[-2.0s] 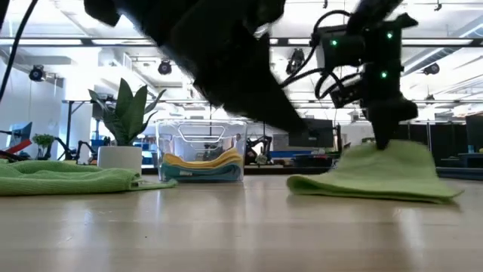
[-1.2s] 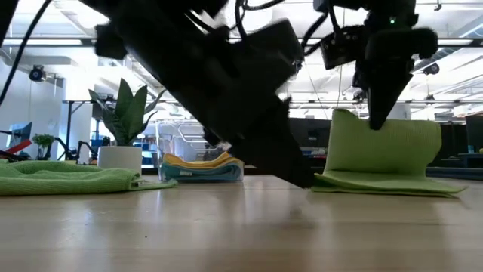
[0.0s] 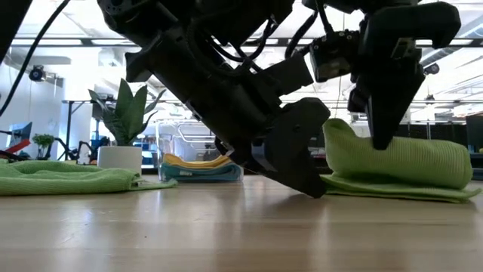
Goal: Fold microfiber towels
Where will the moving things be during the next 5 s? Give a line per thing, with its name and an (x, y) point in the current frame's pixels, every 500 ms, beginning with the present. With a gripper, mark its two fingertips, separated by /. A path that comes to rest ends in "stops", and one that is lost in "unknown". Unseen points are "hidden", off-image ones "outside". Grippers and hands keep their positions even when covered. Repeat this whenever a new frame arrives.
light green microfiber towel: (398, 166) (392, 176) (387, 181) (381, 184) (378, 189) (381, 193) (384, 197) (383, 194) (380, 189) (380, 184) (392, 184)
robot's left gripper: (303, 193)/(318, 200) (302, 192)/(317, 199) (323, 111)/(343, 112) (306, 185)/(322, 195) (307, 192)/(323, 201) (329, 129)/(346, 128) (325, 195)/(342, 202) (332, 201)/(348, 205) (347, 75)/(360, 62) (321, 137)/(331, 139) (316, 192)/(328, 194)
robot's right gripper: (382, 146)/(382, 147) (385, 148)/(381, 153) (390, 109)/(388, 112) (398, 129)/(395, 135) (402, 143)/(370, 148) (475, 149)/(405, 146) (418, 130)/(389, 138) (464, 218)/(409, 205) (454, 108)/(414, 113) (422, 169)/(395, 164) outside

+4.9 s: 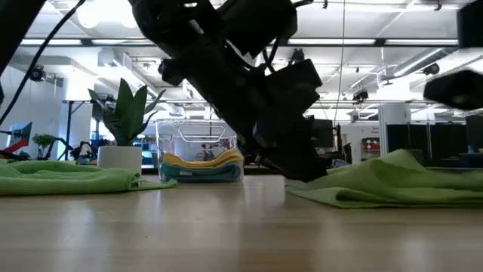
light green microfiber towel: (392, 184) (389, 187) (392, 187) (377, 188) (361, 189) (346, 190) (346, 190) (344, 190) (335, 190) (319, 184) (293, 161)
robot's left gripper: (314, 197)/(325, 200) (332, 149)/(346, 147) (322, 197)/(337, 201) (304, 200)/(316, 204) (278, 192)/(285, 195) (297, 136)/(311, 121) (268, 159)/(282, 146) (268, 162)/(282, 159) (280, 195)/(297, 193) (284, 194)/(285, 194) (294, 120)/(295, 120)
robot's right gripper: outside (372, 110)/(369, 110) (332, 165)/(332, 165) (329, 183)/(329, 183) (354, 142)/(354, 142) (373, 163)/(373, 163) (375, 115)/(368, 118) (373, 121)/(361, 126) (392, 136)/(372, 140) (395, 125)/(375, 130) (423, 116)/(394, 124)

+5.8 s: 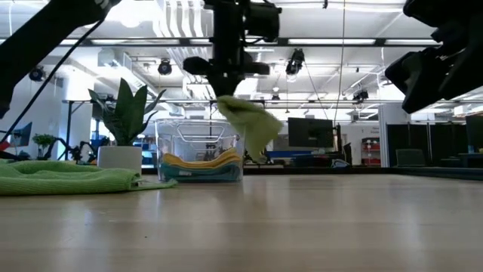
light green microfiber towel: (251, 125) (220, 132) (200, 152) (198, 152) stops
green microfiber towel: (64, 178) (64, 178) (64, 178) (64, 178) (64, 178) (64, 178) (64, 178) (70, 179) (102, 184) (133, 188) (167, 191)
robot's left gripper: (223, 111)/(223, 111) (194, 137)/(194, 138) (182, 155)/(183, 156) (179, 123)/(190, 127) (208, 144)/(209, 144) (184, 170)/(184, 170) (186, 123)/(190, 124) (153, 53)/(153, 48) (78, 162)/(79, 165) (147, 219)/(147, 224) (294, 75)/(297, 70)
robot's right gripper: (442, 98)/(408, 110) (443, 100)/(410, 112) (443, 100)/(409, 112) (439, 88)/(406, 103) (422, 75)/(394, 93) (414, 68)/(388, 87) (415, 69)/(389, 87) (399, 73)/(374, 85) (363, 101)/(348, 109) (360, 90)/(342, 100) (372, 152)/(351, 153)

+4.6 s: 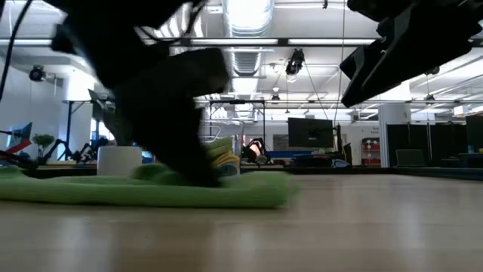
green microfiber towel: (140, 189) (174, 191) (208, 190) (322, 194) (331, 196) (362, 199) (377, 197) (393, 195) (399, 195) (402, 195) (404, 195)
robot's left gripper: (208, 201)/(210, 202) (264, 86)/(266, 81) (159, 111)/(158, 110) (212, 124)/(214, 115) (251, 218)/(257, 217) (231, 185)/(231, 187) (230, 79)/(231, 73) (248, 132)/(248, 131) (224, 141)/(221, 139) (190, 86)/(183, 73) (256, 61)/(259, 46)
robot's right gripper: (363, 93)/(345, 103) (365, 159)/(345, 159) (315, 202)/(307, 193) outside (396, 154)/(373, 150) outside (373, 125)/(357, 125) (372, 190)/(360, 184) (454, 111)/(428, 122) (441, 127)/(409, 123) (430, 152)/(407, 147)

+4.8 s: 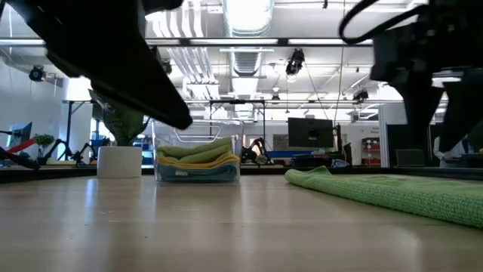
green microfiber towel: (404, 195) (404, 195) (404, 195) (398, 196) (400, 195) (395, 198) (389, 198) (390, 198) (391, 198) (389, 201) (385, 211)
robot's left gripper: (188, 120)/(186, 112) (348, 110)/(357, 107) (384, 173)/(396, 174) (327, 172)/(335, 174) (354, 157)/(363, 154) (266, 205)/(271, 208) (315, 110)/(321, 107) (247, 201)/(249, 204) (271, 95)/(276, 92) (382, 191)/(398, 196) (200, 161)/(193, 161)
robot's right gripper: (441, 150)/(415, 143) (441, 153)/(418, 150) (458, 185)/(434, 180) (466, 202)/(442, 195) (468, 201)/(444, 194) (463, 200)/(442, 194) (464, 200)/(443, 194) (475, 194)/(454, 190) outside/(460, 187) outside/(466, 190) outside/(467, 191)

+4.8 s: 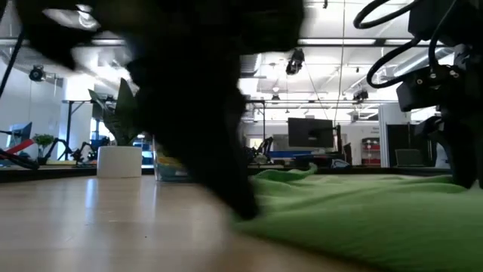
green microfiber towel: (385, 212) (385, 210) (385, 210) (385, 211) (385, 212) (385, 212) (388, 214) (392, 216) (392, 199) (388, 136) (383, 108)
robot's left gripper: (255, 218)/(254, 225) (273, 85)/(278, 79) (300, 158)/(309, 161) (249, 134)/(256, 138) (321, 55)/(331, 40) (356, 115)/(378, 104) (285, 217)/(272, 253) (375, 270)/outside (389, 191)/(389, 191) outside outside
robot's right gripper: outside/(468, 191) (462, 165)/(443, 166) (387, 133)/(372, 138) (463, 189)/(425, 185) outside outside outside outside outside outside outside

